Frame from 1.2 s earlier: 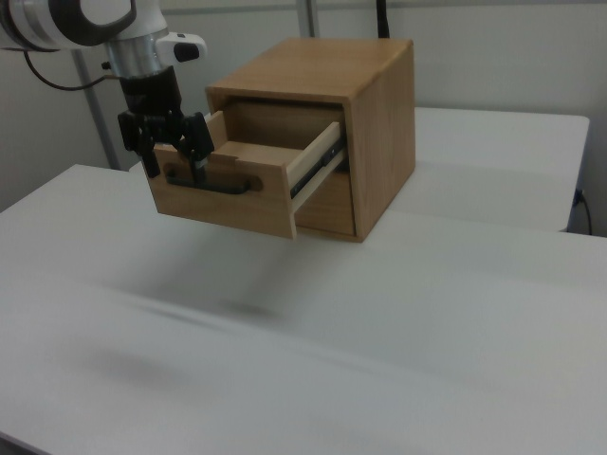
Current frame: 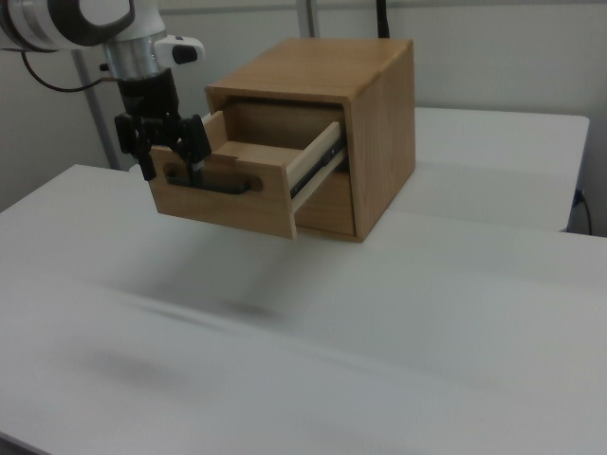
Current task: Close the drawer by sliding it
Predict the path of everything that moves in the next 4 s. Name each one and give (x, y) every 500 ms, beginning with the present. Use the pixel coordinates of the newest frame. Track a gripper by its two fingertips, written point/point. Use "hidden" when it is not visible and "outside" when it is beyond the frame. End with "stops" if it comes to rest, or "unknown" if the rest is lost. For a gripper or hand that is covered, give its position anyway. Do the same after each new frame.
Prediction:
wooden drawer with black handle: (247, 171) (247, 171) (247, 171) (252, 166) (261, 157) (272, 148) (278, 142) (281, 137) (284, 134)
gripper: (196, 184)/(153, 179) (188, 191)/(165, 189) (178, 195)/(175, 195) (192, 197)/(189, 197) (219, 181)/(217, 181) (245, 168)/(242, 168) (263, 148)/(260, 148) (269, 142)/(267, 142) (246, 140)/(239, 138)

